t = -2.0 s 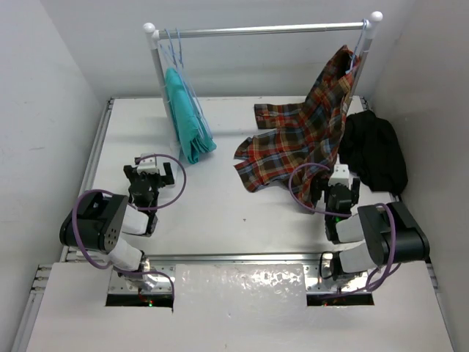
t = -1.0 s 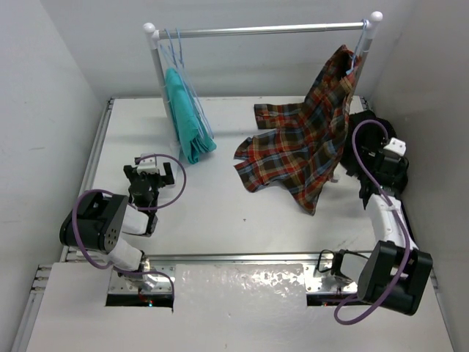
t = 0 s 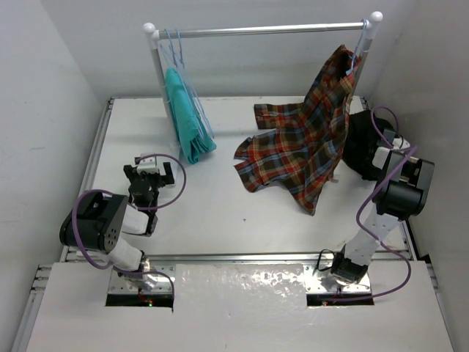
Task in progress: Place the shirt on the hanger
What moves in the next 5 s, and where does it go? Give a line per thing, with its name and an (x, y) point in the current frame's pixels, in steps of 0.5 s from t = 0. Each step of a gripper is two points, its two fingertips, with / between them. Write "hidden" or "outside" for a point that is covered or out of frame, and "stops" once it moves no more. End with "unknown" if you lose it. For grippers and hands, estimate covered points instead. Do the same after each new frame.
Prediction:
black shirt: (372, 145) (372, 162) (374, 181) (392, 130) (350, 102) (296, 127) (260, 146) (269, 157) (266, 183) (267, 187) (260, 190)
robot's left gripper: (142, 165)/(167, 164) (142, 165)/(167, 164) (141, 140)/(168, 143) (151, 124)/(181, 134) (186, 109)/(209, 125) (205, 112)/(227, 134) (215, 120)/(233, 145) (229, 138)/(241, 163) (190, 136)/(214, 154) (148, 150)/(170, 152) (141, 150)/(163, 150)
robot's right gripper: (372, 171)/(373, 173) (371, 181)/(371, 181) (408, 167)/(408, 167) (460, 36)/(460, 36) outside (257, 67)/(257, 67) (241, 84)/(241, 84) (274, 120)/(294, 116) (271, 136)/(292, 128) (230, 215)/(245, 197) (212, 199)/(212, 199)

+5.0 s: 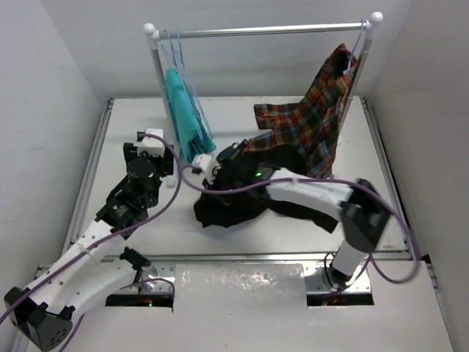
black shirt: (259, 190) (274, 191) (273, 193) (274, 195) (274, 199) (275, 203) (275, 203) (258, 201) (245, 203) (241, 205) (240, 205)
robot's left gripper: (141, 150)/(163, 150) (145, 144)/(167, 147) (150, 149)/(171, 152) (153, 155)/(175, 160) (203, 165)/(215, 186) (239, 176)/(243, 200) (241, 191)/(241, 191) (206, 168)/(206, 168) (208, 196)/(208, 196) (205, 194)/(205, 194) (201, 193)/(201, 193)
robot's right gripper: (212, 199)/(212, 199) (289, 191)/(310, 185) (243, 177)/(262, 167) (232, 185)/(232, 185) (234, 191)/(234, 191) (268, 213)/(268, 213) (273, 205)/(273, 205) (244, 155)/(244, 155) (249, 160)/(265, 154) (203, 79)/(223, 68) (186, 82)/(196, 77)

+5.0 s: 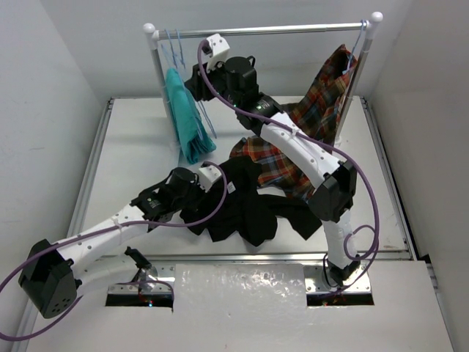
light blue wire hanger: (191, 94) (189, 93) (189, 93) (189, 93) (189, 93) (193, 88) (194, 87) (193, 87) (194, 87) (203, 86) (210, 73)
robot's right gripper: (186, 82)/(196, 77) (191, 81)/(198, 78) (194, 80)/(202, 77) (187, 77)/(197, 72) (185, 84)/(194, 79) (188, 87)/(194, 84) (190, 86)/(196, 82) (194, 84)/(201, 80) (195, 83)/(201, 81) (199, 81)/(199, 81) (206, 68)/(206, 68)

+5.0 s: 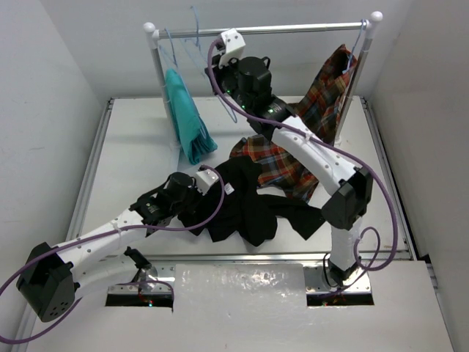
light blue wire hanger: (209, 72) (226, 91) (249, 109) (274, 144) (276, 180) (275, 193) (266, 197) (256, 195) (252, 196) (249, 199) (249, 201)
robot's left gripper: (198, 193)/(198, 193) (198, 193)/(198, 193) (201, 190)/(201, 190) (205, 183)/(205, 183) (207, 174)/(207, 174) (209, 172)/(209, 172) (217, 175)/(217, 175) (219, 173)/(220, 173) (216, 173)/(223, 181) (197, 176)/(204, 187) (178, 188)/(187, 198)
robot's right gripper: (208, 68)/(208, 68) (228, 83)/(228, 83) (247, 98)/(247, 98) (278, 152)/(278, 152) (277, 189)/(277, 189) (285, 191)/(285, 191) (265, 194)/(265, 194) (256, 193)/(256, 193) (255, 196)/(255, 196) (255, 201)/(255, 201) (256, 205)/(256, 205)

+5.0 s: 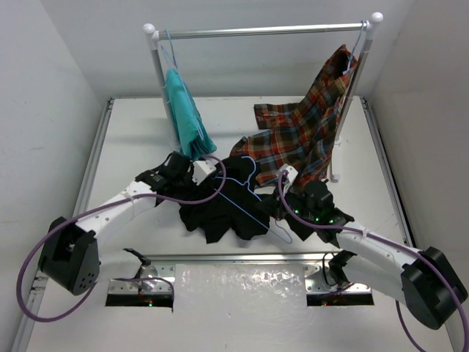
light blue wire hanger: (249, 201) (249, 202) (255, 197) (266, 199) (266, 197) (258, 190) (251, 199) (250, 204) stops
robot's left gripper: (178, 188)/(187, 198) (194, 196)/(194, 196) (207, 170)/(207, 170) (201, 171)/(201, 171) (200, 170)/(200, 170) (202, 172)/(202, 172) (213, 178)/(213, 178) (224, 200)/(225, 201) (211, 184)/(212, 210) (213, 184)/(214, 210) (229, 186)/(229, 201)
robot's right gripper: (256, 205)/(256, 205) (258, 206)/(258, 206) (258, 200)/(258, 200) (273, 202)/(273, 202) (269, 196)/(269, 196) (264, 186)/(264, 186) (259, 195)/(259, 195) (256, 198)/(256, 198) (255, 204)/(255, 204) stops

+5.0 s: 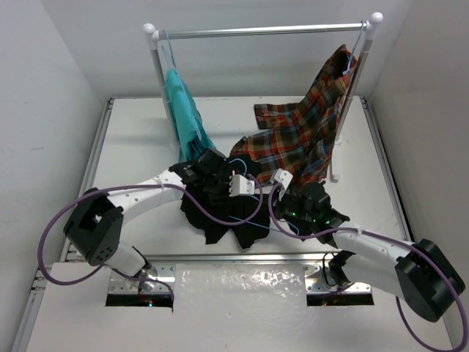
black shirt: (237, 203) (237, 204) (241, 198) (243, 189) (243, 188) (246, 184) (251, 178) (253, 178) (250, 183) (247, 188) (246, 188)
light blue wire hanger: (248, 206) (245, 199) (242, 168) (235, 136) (234, 132) (236, 135) (242, 145) (239, 146) (235, 152) (230, 159) (229, 156)
robot's left gripper: (229, 189)/(229, 200) (225, 193)/(225, 194) (219, 170)/(219, 170) (215, 147)/(216, 147) (215, 143)/(215, 143) (212, 136)/(212, 136) (214, 151)/(214, 152) (212, 149)/(212, 149) (216, 163)/(216, 164) (213, 175)/(214, 175) (214, 172)/(214, 172)
robot's right gripper: (255, 203)/(255, 203) (252, 198)/(258, 191) (257, 163)/(280, 150) (267, 155)/(274, 152) (241, 179)/(252, 176) (253, 168)/(253, 168) (282, 135)/(282, 135) (286, 131)/(286, 131) (267, 145)/(267, 145) (259, 155)/(268, 157) (253, 165)/(259, 166)

